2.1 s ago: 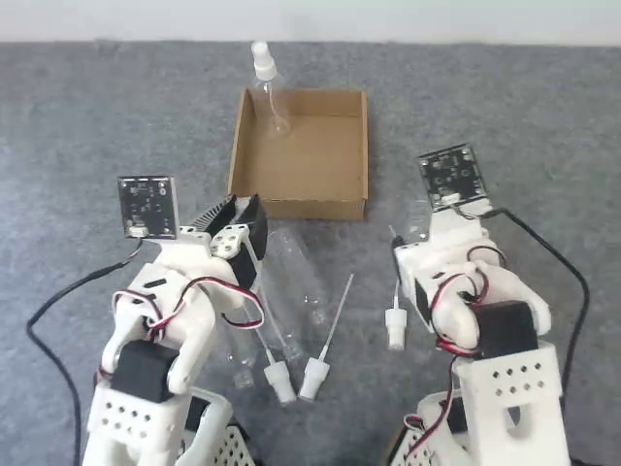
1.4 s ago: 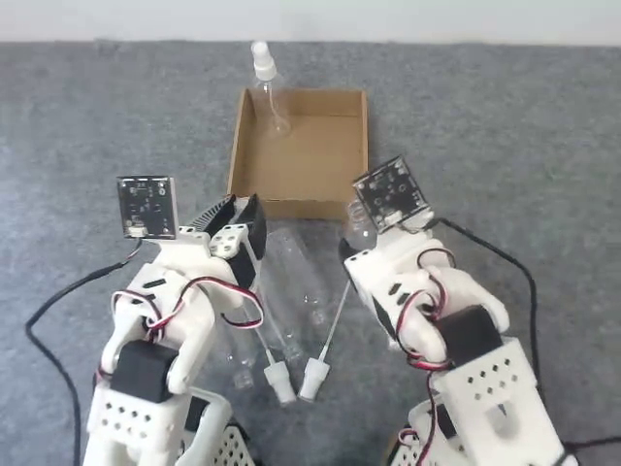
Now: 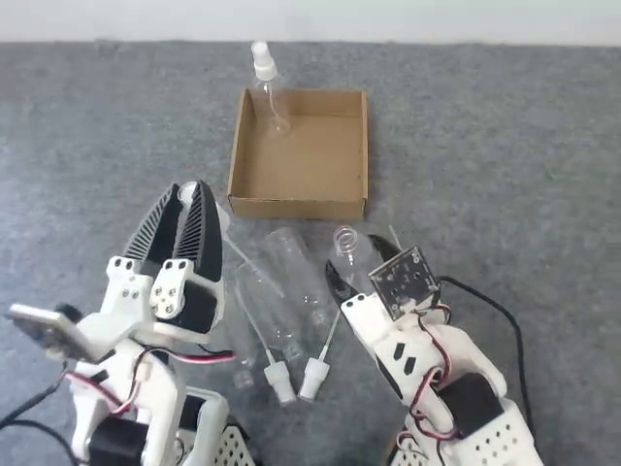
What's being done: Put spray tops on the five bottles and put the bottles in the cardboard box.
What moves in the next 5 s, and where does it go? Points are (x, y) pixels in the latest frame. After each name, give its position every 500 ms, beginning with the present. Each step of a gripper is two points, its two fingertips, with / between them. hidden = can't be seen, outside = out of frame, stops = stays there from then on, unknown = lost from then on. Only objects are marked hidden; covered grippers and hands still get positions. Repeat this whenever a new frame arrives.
clear plastic bottle: (358, 268) (360, 271) (343, 282) (335, 288) (331, 291) (329, 294) (320, 306) (320, 306) (319, 306) (319, 306) (324, 300)
white spray top with tube: (214, 217) (213, 216) (217, 219) (221, 224) (223, 229) (213, 229) (203, 225) (209, 220) (217, 216) (238, 218) (274, 236)
left gripper: (176, 183)/(202, 181) (164, 182)/(193, 181) (166, 185)/(196, 185) (173, 189)/(202, 189) (176, 193)/(205, 193) (161, 195)/(191, 194) (150, 191)/(180, 189) (160, 186)/(189, 184) (172, 181)/(199, 179) (200, 183)/(226, 183) (246, 198)/(271, 203)
right gripper: (328, 260)/(369, 234) (327, 262)/(367, 236) (309, 277)/(345, 246) (300, 284)/(334, 250) (295, 288)/(327, 252) (293, 294)/(324, 256) (285, 314)/(314, 268) (285, 310)/(313, 269) (284, 308)/(312, 269) (284, 308)/(312, 269) (289, 302)/(319, 264)

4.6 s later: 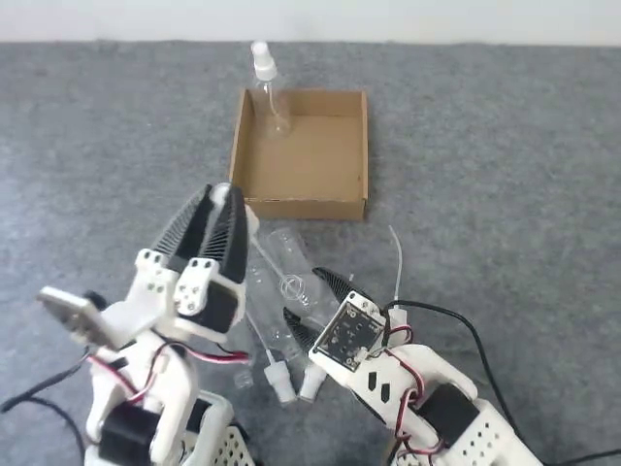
clear plastic bottle: (319, 306) (325, 299) (327, 296) (328, 295) (332, 293) (335, 291) (340, 287) stops
white spray top with tube: (244, 220) (282, 240) (300, 250) (304, 254) (308, 257) (312, 260) (319, 258) stops
left gripper: (209, 184)/(235, 186) (256, 202)/(281, 207) (278, 210)/(303, 217) (284, 213)/(309, 221) (287, 215)/(317, 226) (290, 218)/(324, 230) (271, 215)/(313, 226) (258, 207)/(304, 215) (268, 211)/(313, 221) (277, 216)/(322, 230) (262, 207)/(307, 217)
right gripper: (284, 308)/(312, 269) (290, 301)/(321, 263) (292, 298)/(324, 261) (294, 297)/(326, 260) (298, 294)/(330, 255) (302, 291)/(334, 251) (307, 283)/(341, 247) (310, 279)/(343, 246) stops

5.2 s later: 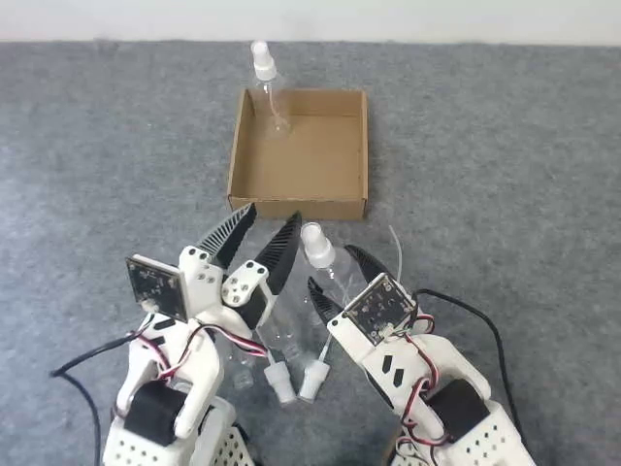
clear plastic bottle: (343, 284) (343, 285) (341, 286) (340, 286) (321, 301) (314, 290) (319, 277) (323, 264) (328, 251) hidden hidden
white spray top with tube: (321, 254) (322, 257) (321, 258) (319, 259) (316, 293) (325, 305) (331, 292) (337, 279) (343, 266) (332, 206) (320, 146)
clear plastic bottle: (297, 273) (297, 273) (297, 273) (297, 273) (289, 257) stops
left gripper: (254, 203)/(299, 211) (256, 221)/(299, 232) (242, 224)/(283, 230) (227, 226)/(268, 228) (271, 235)/(310, 249) (279, 238)/(318, 253) (243, 232)/(282, 240) (207, 227)/(246, 227) (171, 221)/(211, 215) (165, 222)/(206, 214) (160, 223)/(201, 214)
right gripper: (310, 277)/(344, 246) (310, 277)/(344, 246) (308, 278)/(343, 246) (307, 280)/(342, 247) (286, 305)/(318, 263) (285, 307)/(316, 264) (292, 292)/(325, 252) (299, 277)/(334, 241) (306, 262)/(343, 229) (300, 210)/(339, 183) (295, 157)/(335, 136)

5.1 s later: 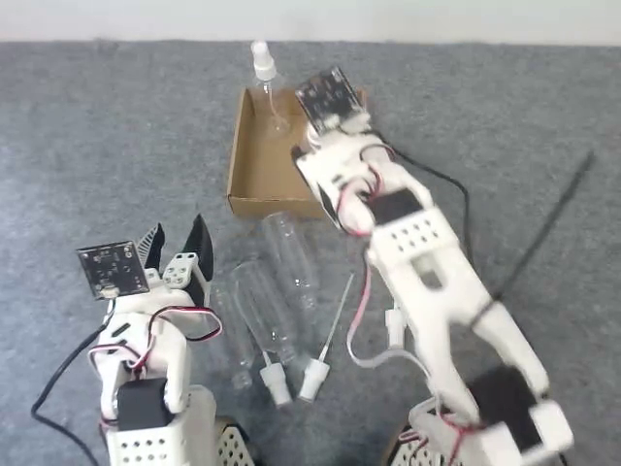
white spray top with tube: (318, 134) (316, 108) (313, 87) hidden hidden hidden hidden hidden hidden hidden hidden
right gripper: (294, 147)/(335, 127) (296, 131)/(336, 114) (298, 118)/(337, 104) (298, 118)/(337, 104) (298, 118)/(337, 104) (297, 116)/(336, 102) (296, 114)/(335, 101) (296, 116)/(334, 102) (290, 123)/(328, 108) (275, 132)/(313, 115) (259, 142)/(297, 122)

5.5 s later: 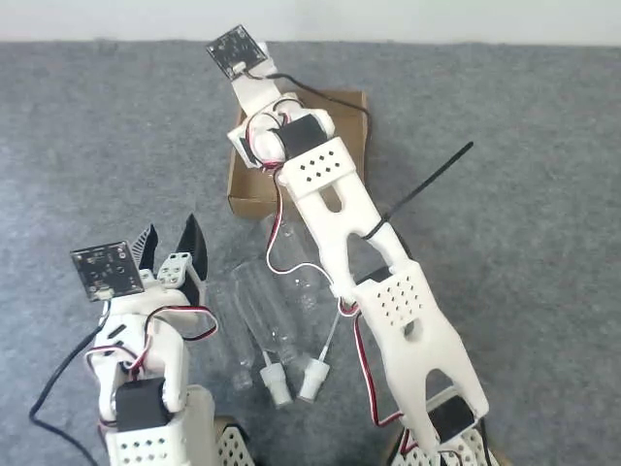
right gripper: (244, 152)/(280, 129) (247, 154)/(284, 132) (251, 156)/(287, 135) (256, 161)/(292, 141) (261, 165)/(296, 147) (266, 169)/(301, 152) (265, 169)/(303, 153) (264, 169)/(304, 153) (264, 168)/(306, 152) (266, 161)/(309, 146) (275, 142)/(319, 127)

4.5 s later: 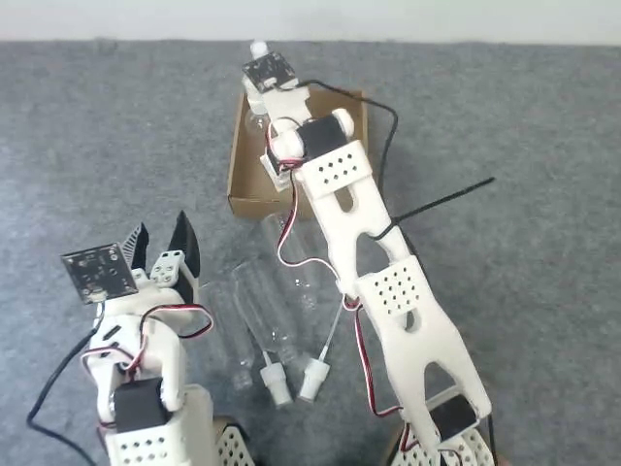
clear plastic bottle: (292, 257) (292, 257) (292, 257) (292, 257) (292, 257) (292, 258) (295, 261) (301, 265) (329, 267) (386, 265) (452, 265)
right gripper: (266, 161)/(309, 146) (275, 142)/(319, 127) (278, 155)/(323, 138) (262, 208)/(305, 185) (261, 236)/(306, 213) (261, 260)/(307, 236) (267, 262)/(307, 240) (277, 269)/(314, 247) (305, 270)/(345, 253) (361, 260)/(406, 256) (430, 257)/(474, 266)

